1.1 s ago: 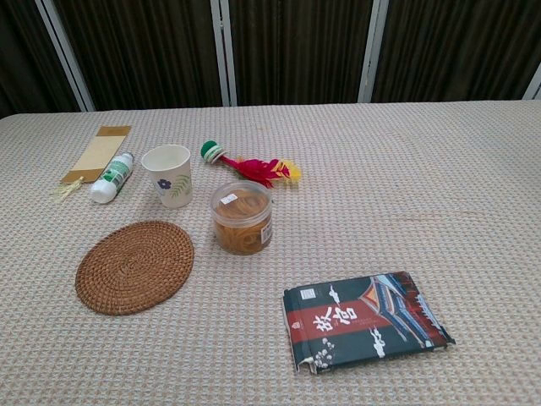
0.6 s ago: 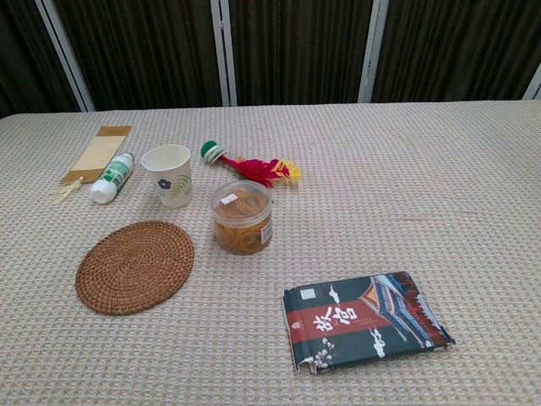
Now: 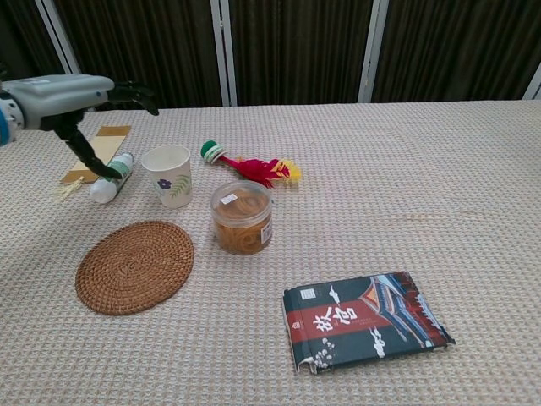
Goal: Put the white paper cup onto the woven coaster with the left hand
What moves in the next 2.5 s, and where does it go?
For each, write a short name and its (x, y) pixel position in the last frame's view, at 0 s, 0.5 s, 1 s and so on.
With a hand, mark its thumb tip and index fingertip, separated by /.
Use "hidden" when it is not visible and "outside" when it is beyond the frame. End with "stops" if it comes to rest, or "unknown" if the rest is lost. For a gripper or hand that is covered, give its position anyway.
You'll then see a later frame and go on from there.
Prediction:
white paper cup: (169, 175) (170, 175) (167, 161) (122, 157) (110, 228) (124, 239)
left robot hand: (121, 177)/(157, 114) (165, 186)/(185, 147) (170, 174)/(183, 139) (121, 169)/(139, 131) (104, 243)/(131, 206) (95, 232)/(161, 143)

